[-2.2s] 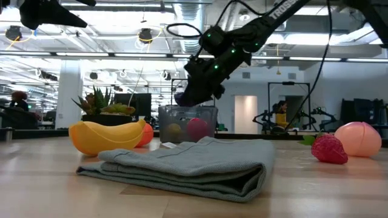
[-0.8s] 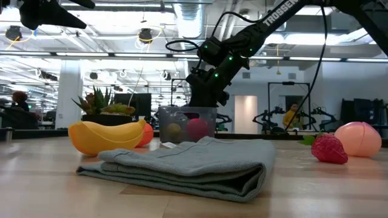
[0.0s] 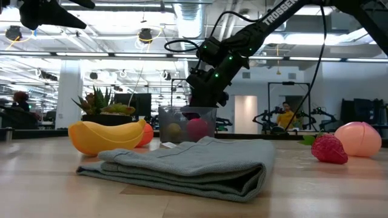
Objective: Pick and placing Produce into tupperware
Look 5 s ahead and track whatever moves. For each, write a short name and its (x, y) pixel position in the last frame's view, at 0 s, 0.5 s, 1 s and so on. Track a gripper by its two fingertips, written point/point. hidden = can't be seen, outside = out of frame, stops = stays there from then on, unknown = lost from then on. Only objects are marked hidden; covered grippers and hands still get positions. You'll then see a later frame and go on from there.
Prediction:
dark purple toy fruit: (190, 113) (189, 113) (187, 115) (187, 117) (186, 121) (186, 125) stops
robot's right gripper: (189, 114)/(196, 117) (187, 112)/(193, 115) (184, 115)/(191, 118) (182, 112)/(189, 116) (183, 113)/(189, 117) (182, 113)/(191, 118) (182, 107)/(190, 114) (186, 107)/(194, 113) (191, 104)/(198, 111) (197, 86)/(203, 93) (203, 72)/(209, 81)

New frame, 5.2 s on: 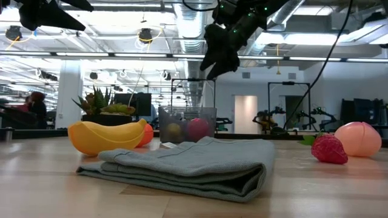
robot's right gripper: (203, 69)/(209, 78) (203, 67)/(210, 77) (207, 52)/(213, 63) (210, 44)/(215, 56) (232, 33)/(235, 47) (255, 25)/(254, 43) (282, 29)/(278, 44) (323, 40)/(319, 57) (333, 46)/(335, 69) (344, 64)/(349, 84) (359, 80)/(354, 98)

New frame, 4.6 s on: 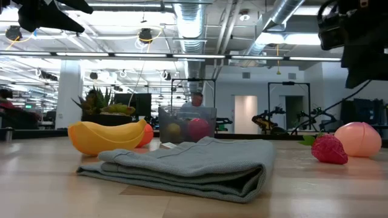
robot's right gripper: (345, 66)/(349, 86) (362, 86)/(354, 102) (364, 104)/(349, 115) (358, 103)/(346, 115) (357, 102)/(344, 115) (360, 101)/(343, 116) (358, 104)/(341, 118) (358, 123)/(341, 133) (364, 135)/(345, 142) (364, 135)/(346, 142) (366, 134)/(349, 142)

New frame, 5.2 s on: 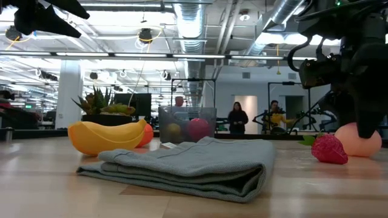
toy peach: (358, 139) (355, 136) (352, 133) (328, 111) (301, 87) (276, 68) (250, 49) (230, 53) (215, 69) (204, 78) (189, 90)
robot's right gripper: (366, 135)/(349, 142) (360, 134)/(346, 142) (363, 130)/(348, 140) (332, 104)/(324, 120) (304, 73)/(299, 95) (283, 48)/(278, 73) (246, 27)/(245, 50) (228, 42)/(230, 62) (215, 64)/(220, 80) (201, 70)/(206, 84) (186, 82)/(192, 97)

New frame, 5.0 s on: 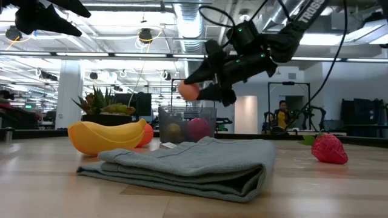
toy peach: (189, 90) (185, 91) (188, 96) (188, 97) (187, 99) (184, 105) (181, 114) (181, 113) (173, 130) stops
robot's right gripper: (186, 82)/(192, 97) (183, 83)/(189, 97) (185, 89)/(192, 102) (185, 90)/(192, 102) (185, 90)/(192, 101) (181, 98)/(189, 109) (176, 107)/(185, 117) (176, 102)/(184, 116) (174, 99)/(182, 114) (169, 78)/(174, 98) (173, 60)/(175, 82)

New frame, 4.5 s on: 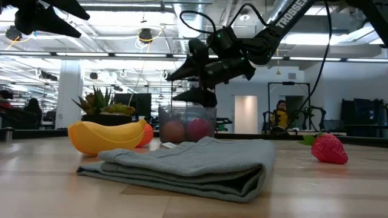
robot's left gripper: (82, 35)/(89, 18) (81, 35)/(89, 19) (83, 33)/(90, 16) (73, 51)/(75, 32) (82, 76)/(90, 55) (110, 95)/(130, 73) (104, 105)/(127, 84) (114, 121)/(140, 102) (104, 123)/(129, 108) (103, 129)/(129, 115) (100, 146)/(126, 136)
robot's right gripper: (169, 78)/(174, 98) (173, 60)/(175, 82) (196, 43)/(198, 58) (212, 28)/(214, 40) (240, 8)/(244, 20) outside/(282, 2) outside outside/(316, 4) (321, 8)/(316, 29) (318, 16)/(312, 38) (319, 10)/(312, 34)

